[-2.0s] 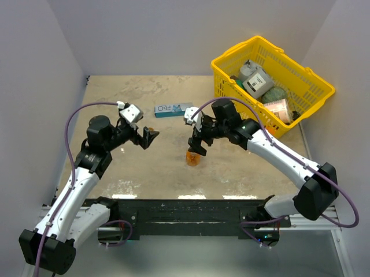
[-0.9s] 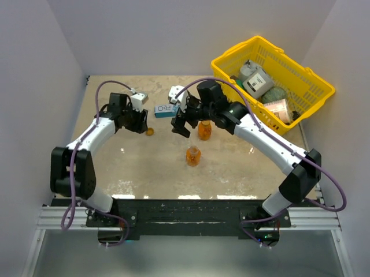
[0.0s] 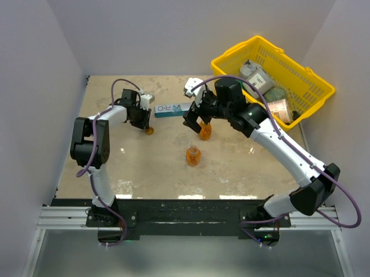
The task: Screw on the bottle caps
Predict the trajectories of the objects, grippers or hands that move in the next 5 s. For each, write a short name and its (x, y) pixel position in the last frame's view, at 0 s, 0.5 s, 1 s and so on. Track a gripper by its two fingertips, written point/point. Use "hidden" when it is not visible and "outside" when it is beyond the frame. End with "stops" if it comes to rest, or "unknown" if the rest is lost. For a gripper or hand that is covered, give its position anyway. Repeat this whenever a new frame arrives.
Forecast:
orange bottle cap: (150, 132) (152, 135) (157, 134) (156, 136) hidden hidden hidden (157, 140) (164, 131) (203, 142) (215, 167)
robot's left gripper: (145, 127)/(148, 128) (152, 132)/(152, 132) (156, 132)/(156, 132) (155, 133)/(155, 133) (156, 132)/(156, 132) (157, 134)/(157, 134) (158, 135)/(158, 135) (159, 137)/(159, 137) (152, 130)/(158, 132) (142, 115)/(152, 120) (142, 116)/(152, 122)
robot's right gripper: (184, 122)/(194, 102) (186, 129)/(195, 109) (174, 142)/(178, 116) (157, 148)/(162, 123) (158, 149)/(154, 131) (156, 149)/(150, 141) (160, 145)/(155, 140) (161, 140)/(159, 138) (165, 134)/(164, 132) (206, 139)/(207, 137) (215, 168)/(216, 167)

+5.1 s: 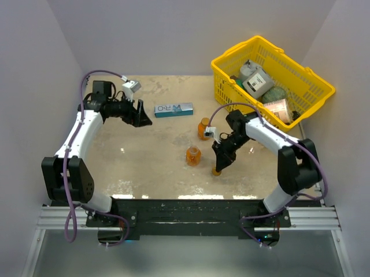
open orange bottle: (193, 156) (193, 156) (193, 156) (193, 156) (193, 156) (193, 156) (193, 156) (192, 152) (184, 139) (182, 138) (179, 135)
robot's left gripper: (142, 117)/(152, 123) (140, 119)/(151, 125) (140, 118)/(151, 125) (140, 120)/(152, 130) (138, 117)/(151, 128) (138, 118)/(151, 130) (138, 117)/(151, 129) (146, 121)/(157, 135) (167, 129)/(171, 149) (182, 133)/(183, 152) (185, 131)/(186, 147)
robot's right gripper: (216, 170)/(217, 169) (220, 174)/(220, 173) (219, 173)/(223, 163) (204, 152)/(207, 130) (191, 151)/(196, 134) (190, 155)/(195, 140) (191, 152)/(195, 142) (191, 150)/(194, 144) (187, 137)/(188, 128) (184, 135)/(184, 126) (181, 131)/(182, 123)

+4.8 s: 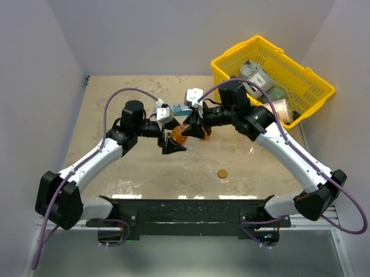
orange bottle cap: (223, 174) (223, 174) (223, 174) hidden hidden hidden hidden hidden (195, 133) (189, 135) hidden
open orange bottle: (180, 134) (177, 135) (172, 138) (170, 139) (168, 140) (166, 139) (166, 138) (168, 136) (171, 135) (174, 137) (174, 138)
robot's left gripper: (185, 129)/(186, 148) (185, 134)/(186, 148) (174, 137)/(176, 151) (169, 138)/(172, 152) (167, 138)/(171, 152) (166, 137)/(170, 150) (166, 136)/(170, 150) (167, 138)/(169, 151) (170, 130)/(168, 144) (177, 133)/(174, 148) (178, 132)/(175, 147)
robot's right gripper: (182, 133)/(183, 124) (183, 131)/(185, 121) (212, 157)/(212, 146) (227, 180)/(221, 168) (225, 178)/(218, 167) (224, 176)/(218, 167) (224, 176)/(218, 168) (219, 166)/(215, 159) (203, 137)/(202, 127) (192, 138)/(191, 128) (186, 140)/(185, 130)

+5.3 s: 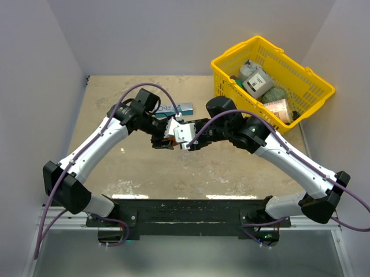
orange bottle cap: hidden hidden hidden hidden hidden hidden hidden hidden (203, 150) hidden (219, 168)
open orange bottle: (174, 138) (174, 138) (174, 137) (175, 135) (173, 130) (172, 125) hidden hidden (167, 136) stops
robot's left gripper: (178, 133)/(174, 148) (177, 134)/(174, 149) (178, 132)/(175, 147) (176, 131)/(174, 146) (172, 124)/(171, 140) (169, 119)/(169, 135) (169, 112)/(170, 129) (170, 109)/(174, 125) (165, 131)/(170, 146) (168, 130)/(172, 145) (169, 133)/(173, 149)
robot's right gripper: (186, 141)/(184, 131) (186, 141)/(184, 131) (186, 139)/(186, 129) (184, 138)/(185, 128) (180, 132)/(182, 123) (177, 128)/(180, 119) (177, 122)/(181, 114) (181, 116)/(185, 108) (202, 151)/(204, 143) (218, 174)/(218, 164) (203, 152)/(205, 135)

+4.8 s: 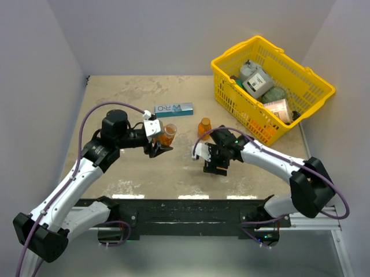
robot's right gripper: (215, 173)/(215, 157) (182, 119)/(190, 99) (173, 121)/(180, 109) (175, 125)/(180, 112) (175, 123)/(176, 121) (175, 127)/(176, 124) (175, 126)/(175, 125) (178, 125)/(178, 125) (179, 127)/(179, 126) (188, 133)/(192, 117) (220, 179)/(215, 159)

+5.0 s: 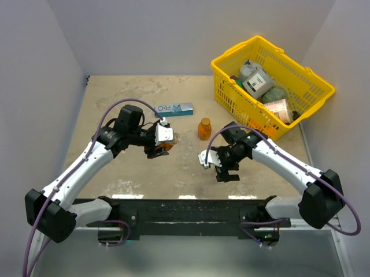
robot's left gripper: (168, 137)/(169, 153) (165, 138)/(166, 154) (164, 137)/(165, 154) (164, 137)/(166, 153) (163, 136)/(165, 152) (166, 130)/(164, 146) (173, 127)/(170, 144) (175, 128)/(172, 145) (175, 129)/(172, 146) (176, 133)/(171, 149) (176, 133)/(171, 149)
robot's right gripper: (224, 181)/(218, 162) (223, 173)/(216, 161) (223, 172)/(214, 161) (222, 173)/(215, 165) (221, 171)/(216, 166) (206, 138)/(205, 129) (189, 138)/(188, 129) (182, 140)/(180, 131) (187, 143)/(185, 134) (186, 140)/(184, 132) (185, 141)/(182, 133)

